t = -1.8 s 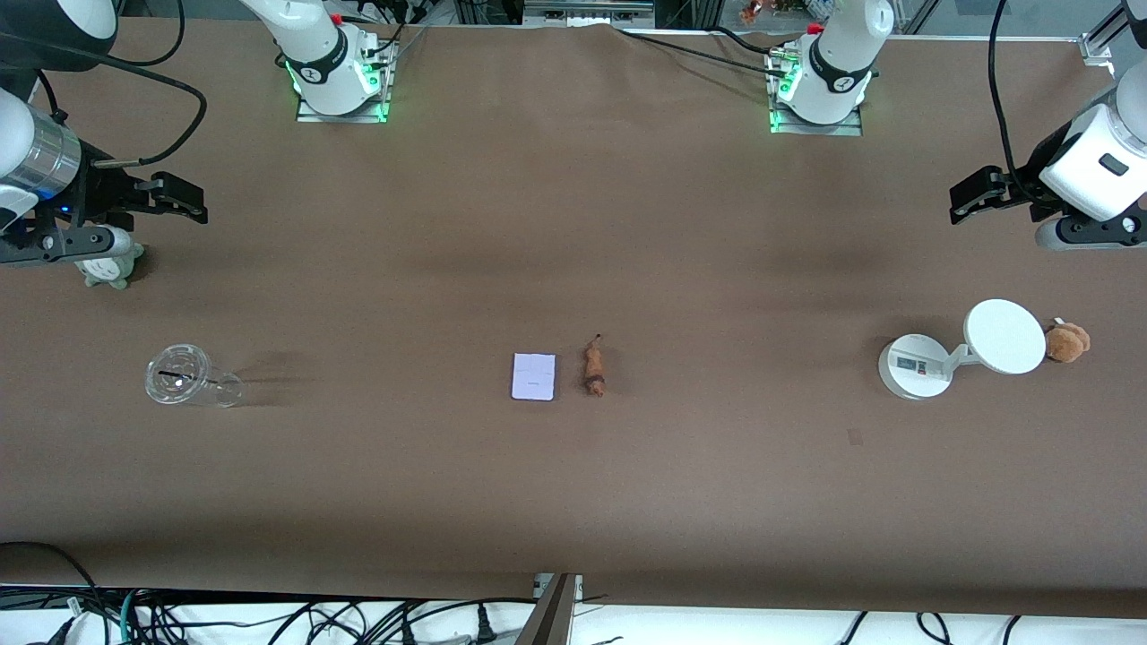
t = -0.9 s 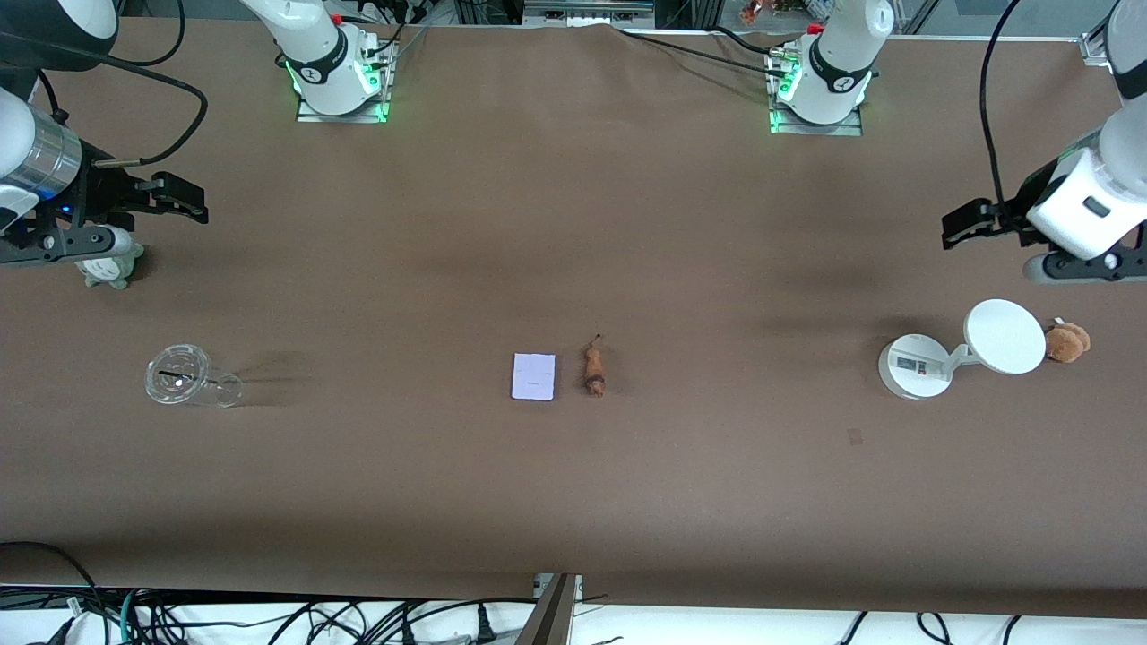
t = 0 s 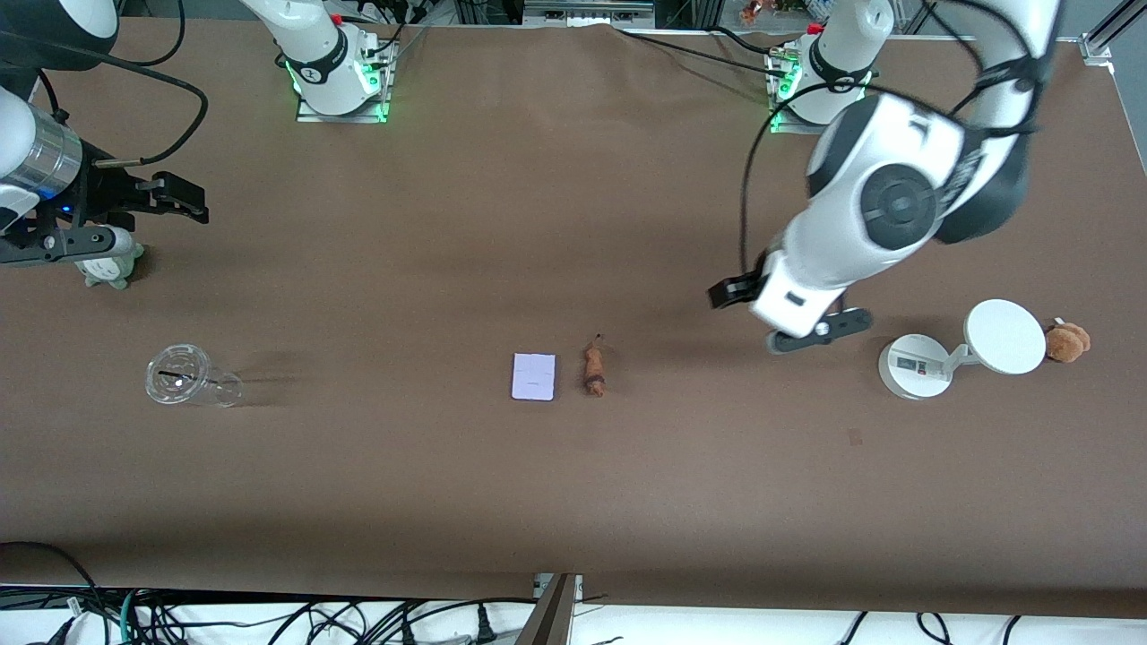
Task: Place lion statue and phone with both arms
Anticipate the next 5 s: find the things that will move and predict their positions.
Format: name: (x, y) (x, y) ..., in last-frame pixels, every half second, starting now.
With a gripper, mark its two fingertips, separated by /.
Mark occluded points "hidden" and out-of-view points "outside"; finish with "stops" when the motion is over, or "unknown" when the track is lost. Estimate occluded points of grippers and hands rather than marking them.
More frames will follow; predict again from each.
small brown lion statue: (593, 367) (593, 367) hidden hidden hidden hidden (785, 389) (811, 373) (821, 373) (828, 375) (833, 376)
robot's left gripper: (724, 299)/(780, 285) (625, 367)/(671, 347) (583, 376)/(627, 357) (566, 369)/(611, 353) (576, 377)/(602, 368) (616, 396)/(635, 391) (754, 396)/(774, 394) (803, 376)/(822, 375) (824, 383)/(842, 382) (824, 383)/(854, 381) (823, 374)/(873, 373)
robot's right gripper: (136, 225)/(203, 218) (136, 225)/(203, 218) (136, 225)/(203, 218) (136, 225)/(203, 218) (136, 225)/(203, 218) (138, 225)/(205, 218) (184, 241)/(250, 232) (318, 292)/(378, 287) (415, 335)/(468, 335) (470, 348)/(520, 351) (498, 365)/(545, 367)

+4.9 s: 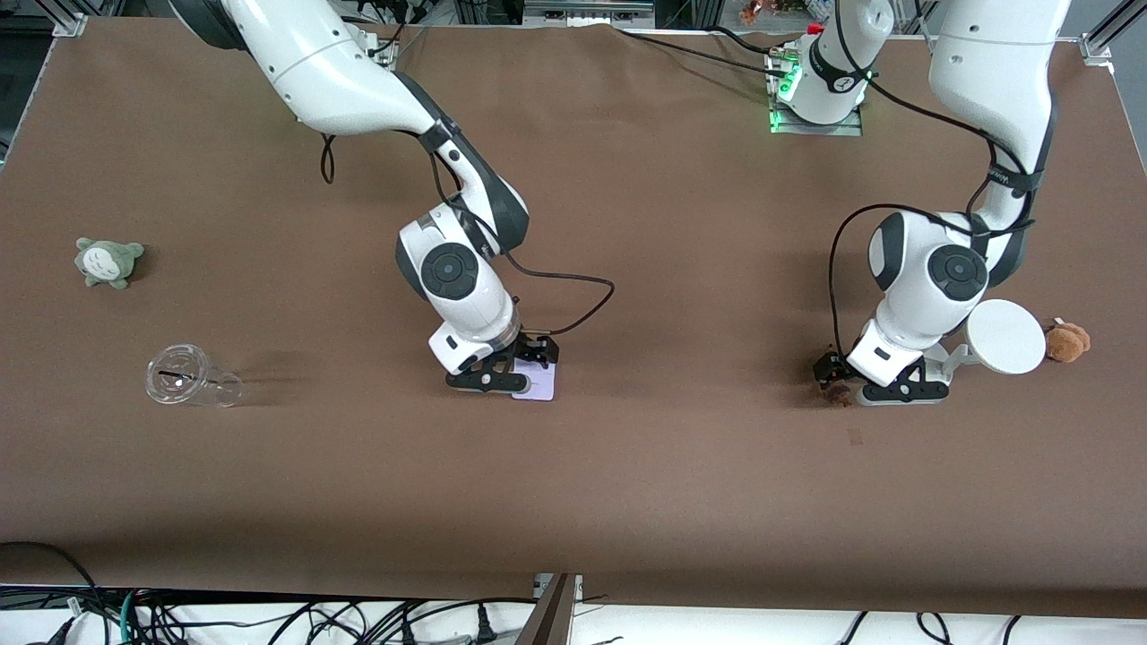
lavender folded phone: (534, 376) (534, 376) (534, 376) (529, 378) (510, 383) (434, 398) (373, 390) (320, 389) (294, 389) (284, 388) (285, 387)
robot's left gripper: (824, 384)/(873, 383) (855, 310)/(914, 312) (935, 229)/(1001, 231) (984, 231)/(1057, 231) (972, 237)/(1048, 236) (991, 234)/(1069, 230) (998, 235)/(1076, 230) (994, 237)/(1071, 233) (981, 238)/(1058, 235) stops
robot's right gripper: (496, 361)/(544, 364) (506, 373)/(552, 374) (512, 377)/(557, 377) (514, 382)/(556, 379) (480, 393)/(521, 390) (400, 395)/(444, 389) (351, 392)/(395, 386) (296, 389)/(339, 385) (275, 390)/(319, 387) stops

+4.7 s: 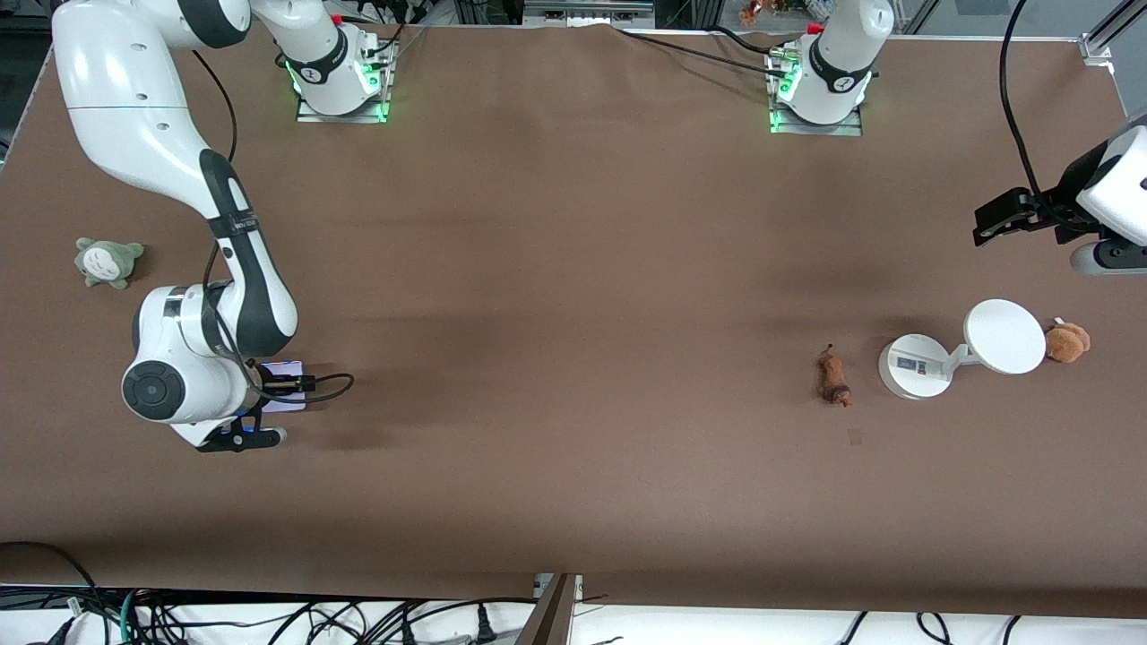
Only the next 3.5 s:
robot's right gripper: (262, 387)/(305, 384) (269, 388)/(311, 385) (269, 388)/(311, 386) (265, 389)/(312, 386) (250, 384)/(300, 381) (179, 307)/(241, 304) (125, 206)/(195, 204) (142, 220)/(209, 218)

